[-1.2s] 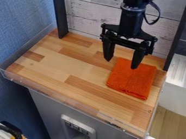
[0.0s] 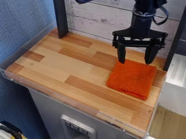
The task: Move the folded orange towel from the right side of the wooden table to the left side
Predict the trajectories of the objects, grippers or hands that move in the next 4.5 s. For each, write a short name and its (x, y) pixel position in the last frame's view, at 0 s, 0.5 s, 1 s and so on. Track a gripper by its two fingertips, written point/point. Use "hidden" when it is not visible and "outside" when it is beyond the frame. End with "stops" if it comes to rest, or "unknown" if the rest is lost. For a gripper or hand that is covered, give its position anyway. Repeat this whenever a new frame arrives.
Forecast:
folded orange towel: (132, 78) (132, 78) (132, 78) (132, 78) (128, 75) (119, 71) (93, 62) (71, 57) (64, 56) (61, 56)
black robot gripper: (122, 63)/(148, 64) (130, 68)/(141, 68) (131, 75)/(135, 75) (133, 81)/(137, 81) (129, 79)/(132, 80) (119, 75)/(122, 75) (91, 66)/(95, 66) (69, 60)/(72, 60) (59, 56)/(63, 57) (53, 52)/(58, 53)

